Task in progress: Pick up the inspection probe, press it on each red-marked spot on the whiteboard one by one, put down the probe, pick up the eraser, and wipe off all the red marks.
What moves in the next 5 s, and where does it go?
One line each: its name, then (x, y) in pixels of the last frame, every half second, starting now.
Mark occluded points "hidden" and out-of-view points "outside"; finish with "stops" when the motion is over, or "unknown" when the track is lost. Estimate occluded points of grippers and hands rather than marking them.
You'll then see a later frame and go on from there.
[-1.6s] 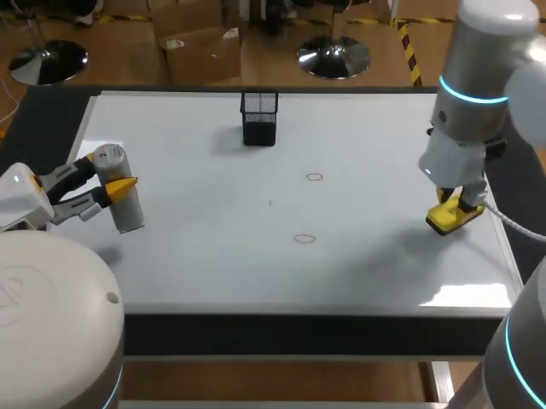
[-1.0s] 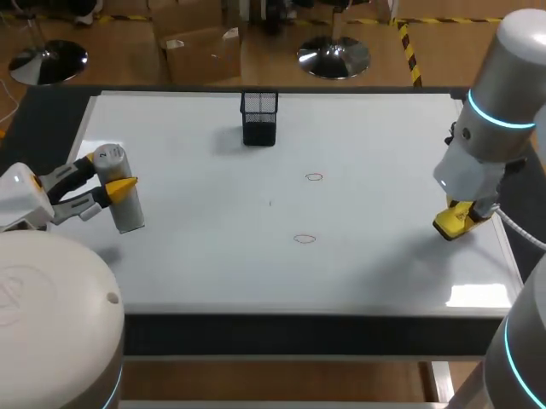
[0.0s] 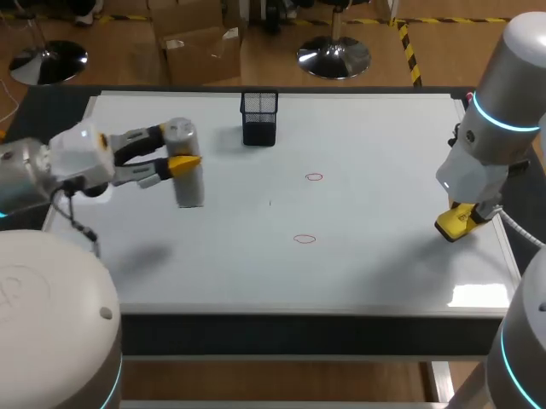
silver inspection probe: (184, 163) (249, 151) (283, 146) (310, 141) (320, 140) (322, 142) (321, 143) (318, 143) (316, 142) (315, 142) (317, 127)
robot's left gripper: (186, 141) (253, 128) (310, 116) (331, 116) (330, 121) (331, 122) (333, 121) (329, 125) (324, 126) (323, 126) (323, 119)

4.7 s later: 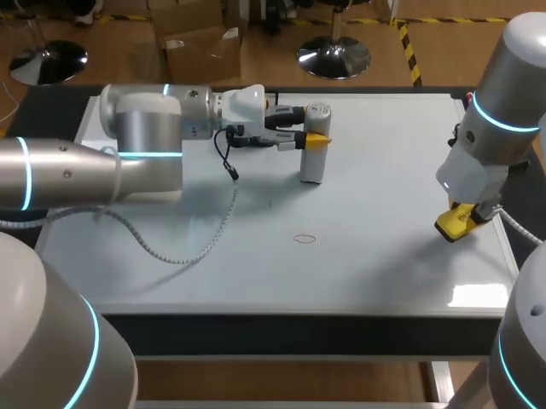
silver inspection probe: (315, 142) (319, 117) (323, 92) (324, 70) (324, 53) (322, 52) (322, 52) (322, 52) (322, 52) (322, 52) hidden
yellow whiteboard eraser: (462, 219) (462, 219) (462, 219) (462, 219) (462, 219) (462, 219) (456, 218) (426, 213) (376, 206) (340, 190) (314, 181)
robot's left gripper: (322, 125) (323, 107) (330, 74) (333, 45) (331, 32) stops
robot's right gripper: (463, 217) (463, 217) (463, 217) (463, 217) (463, 217) (463, 217) (463, 217) (435, 212) (376, 205) (340, 187) (315, 178)

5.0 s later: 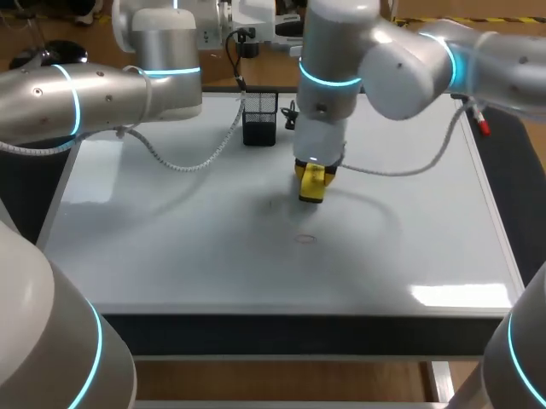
yellow whiteboard eraser: (314, 181) (305, 178) (305, 179) (314, 177) (339, 177) (365, 175) (410, 180) (454, 194) (469, 201) stops
robot's right gripper: (315, 178) (306, 176) (306, 176) (316, 176) (339, 176) (360, 173) (412, 174) (459, 193) (472, 199) stops

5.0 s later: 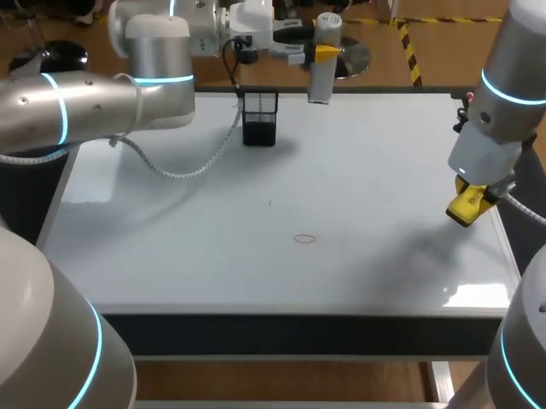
silver inspection probe: (323, 58) (319, 81) (314, 123) (310, 165) (308, 188) (310, 194) (310, 196) (308, 198) (306, 199) (304, 198) (293, 184)
robot's left gripper: (332, 38) (327, 61) (331, 103) (324, 145) (316, 169) (320, 173) (320, 178) (316, 180) (315, 180) (315, 181) (306, 170)

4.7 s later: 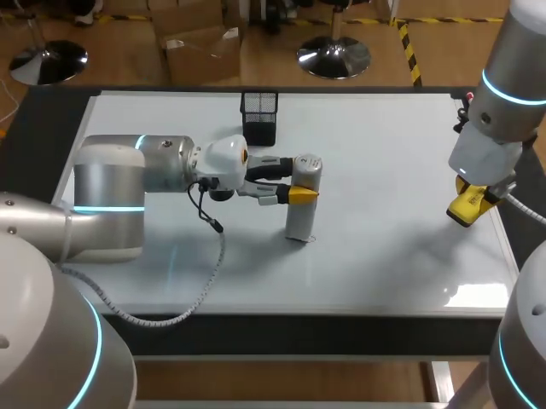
silver inspection probe: (303, 198) (287, 175) (270, 152) (250, 140) (229, 129) (209, 118) stops
yellow whiteboard eraser: (471, 204) (471, 204) (471, 204) (471, 204) (471, 204) (471, 204) (469, 204) (468, 205) (423, 213) (363, 222) (320, 229)
robot's left gripper: (312, 178) (300, 161) (279, 132) (249, 116) (226, 105) (213, 98) stops
robot's right gripper: (474, 200) (474, 200) (474, 200) (474, 200) (474, 200) (474, 200) (474, 200) (474, 200) (425, 210) (365, 219) (321, 227)

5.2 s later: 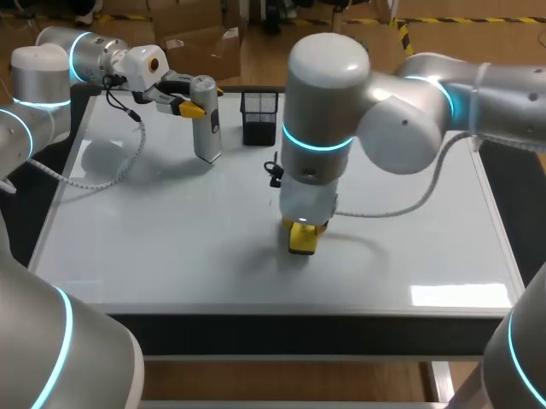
yellow whiteboard eraser: (305, 231) (291, 233) (295, 235) (315, 235) (332, 232) (343, 226) (349, 219) (348, 194) (345, 161) (338, 142) (334, 134)
robot's right gripper: (306, 229) (290, 231) (295, 234) (318, 234) (335, 234) (349, 218) (351, 217) (349, 195) (348, 158) (337, 140) (335, 132)

